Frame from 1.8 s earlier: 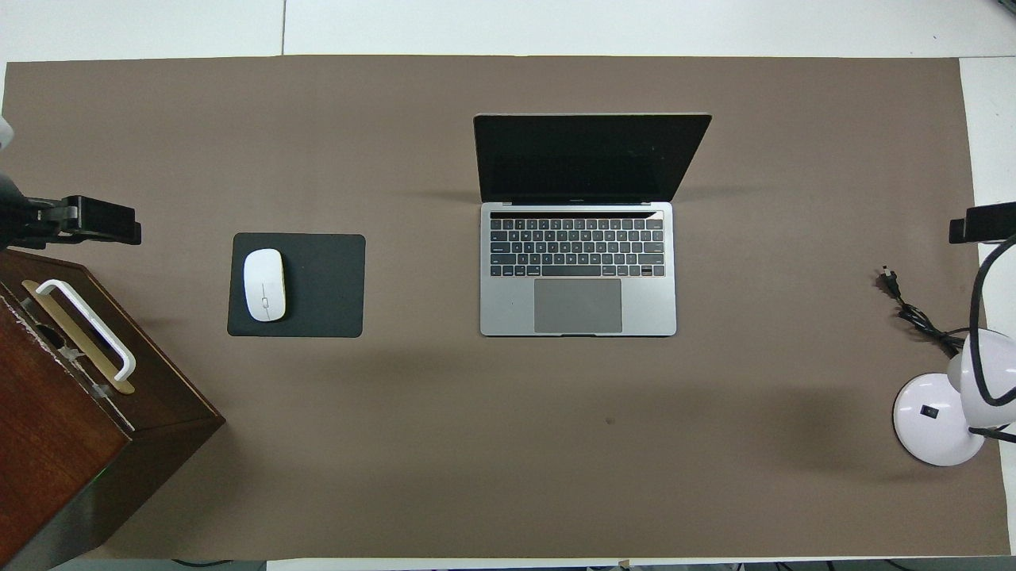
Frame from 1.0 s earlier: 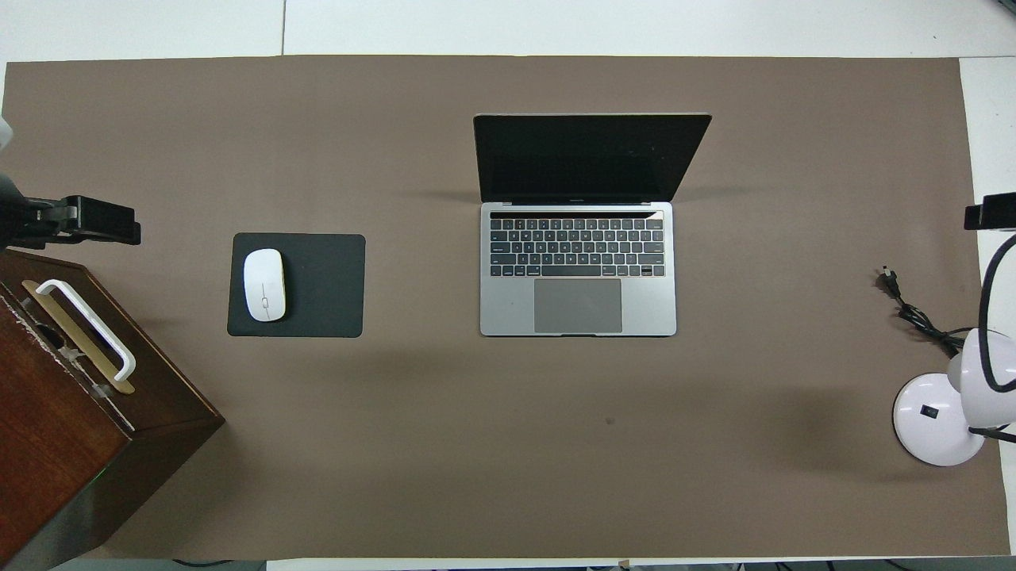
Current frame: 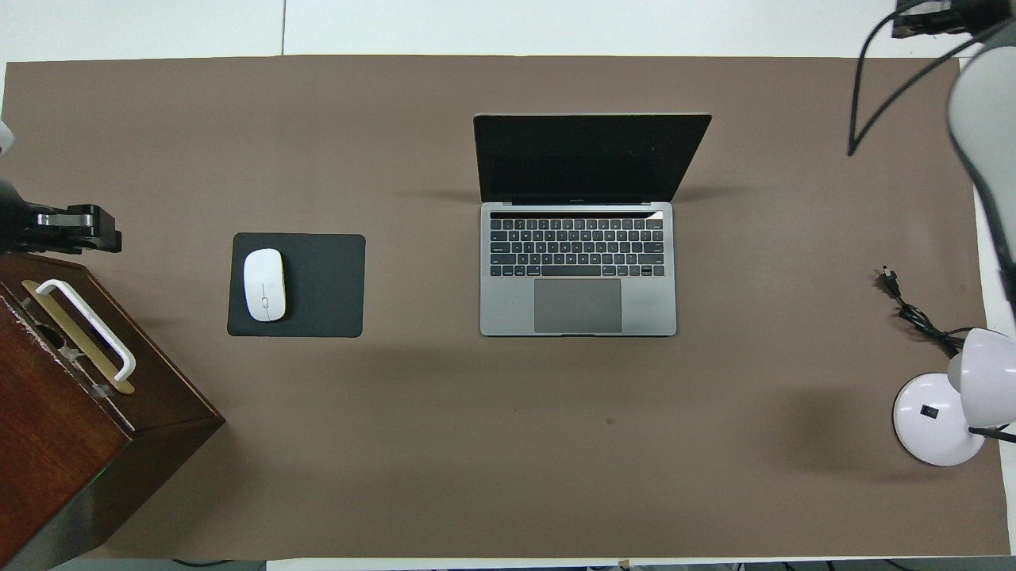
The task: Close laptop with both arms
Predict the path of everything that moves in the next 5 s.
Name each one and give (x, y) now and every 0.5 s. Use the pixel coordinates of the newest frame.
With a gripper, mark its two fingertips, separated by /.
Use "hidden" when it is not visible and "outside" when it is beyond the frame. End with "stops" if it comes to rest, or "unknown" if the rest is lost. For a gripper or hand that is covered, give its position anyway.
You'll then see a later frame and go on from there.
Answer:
silver laptop: (586, 224) (586, 224) (586, 224) (586, 224) (586, 224) (586, 224) (586, 228) (586, 234) (585, 245) (583, 260) (583, 266)
robot's left gripper: (113, 240)/(71, 243) (95, 228)/(94, 228) (156, 195)/(155, 195) (320, 217)/(319, 217) (433, 274)/(432, 274) (471, 287)/(471, 286) (482, 298)/(482, 298) stops
robot's right gripper: (898, 24)/(898, 24) (688, 48)/(687, 48) (653, 58)/(652, 58) (629, 74)/(628, 74) (629, 77)/(628, 77) (623, 90)/(622, 90) (621, 112)/(620, 112) (621, 130)/(620, 130) (614, 151)/(613, 150) (616, 179)/(616, 179) (619, 225)/(619, 225)

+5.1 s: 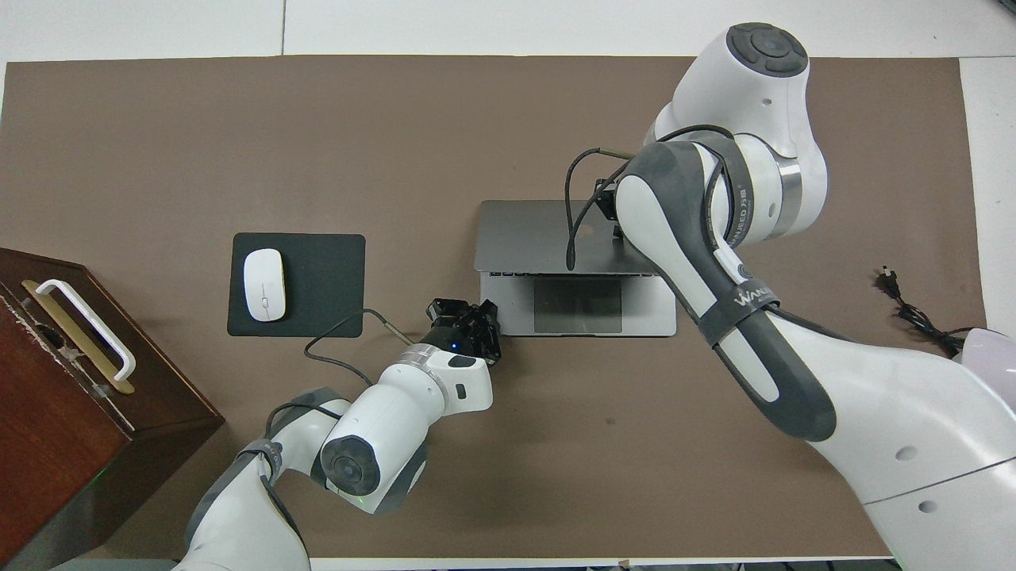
robot's left gripper: (488, 301)/(488, 301) (488, 301)/(488, 301) (488, 302)/(488, 301) (488, 302)/(488, 301) (488, 302)/(488, 301) (488, 302)/(488, 301) (471, 305)/(471, 305) (404, 316)/(404, 316) (320, 326)/(317, 324) (211, 304)/(150, 288) (117, 259)/(32, 265)
robot's right gripper: (620, 230)/(620, 229) (614, 237)/(614, 237) (614, 240)/(613, 240) (610, 241)/(610, 241) (606, 231)/(606, 230) (699, 112)/(667, 106) (920, 71)/(844, 82) outside/(959, 133) outside/(938, 197) outside/(934, 196) outside/(945, 196)

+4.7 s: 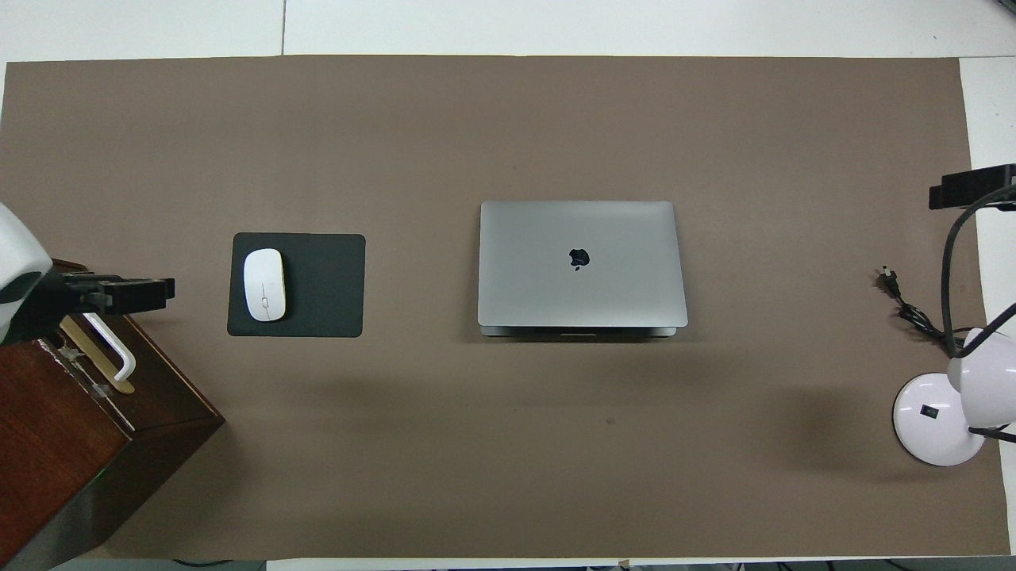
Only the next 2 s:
robot's left gripper: (163, 284)/(87, 280) (77, 235)/outside (58, 210)/outside (81, 227)/outside (82, 230)/outside
robot's right gripper: outside/(938, 196) outside/(941, 194) outside/(938, 199) outside/(935, 199) outside/(931, 219)

